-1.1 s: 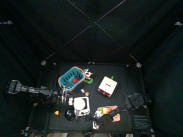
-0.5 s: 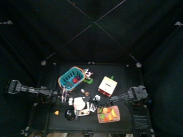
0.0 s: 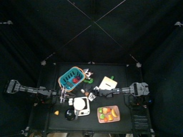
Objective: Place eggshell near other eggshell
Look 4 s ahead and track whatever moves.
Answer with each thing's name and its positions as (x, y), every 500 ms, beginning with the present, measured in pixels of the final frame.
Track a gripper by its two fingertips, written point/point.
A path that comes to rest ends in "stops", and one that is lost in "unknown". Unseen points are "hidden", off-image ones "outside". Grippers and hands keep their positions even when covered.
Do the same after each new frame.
robot's right gripper: (88, 95)/(89, 94) (86, 93)/(87, 92) (86, 93)/(87, 92) (86, 93)/(87, 91) (86, 93)/(87, 91) (86, 93)/(88, 90) stops

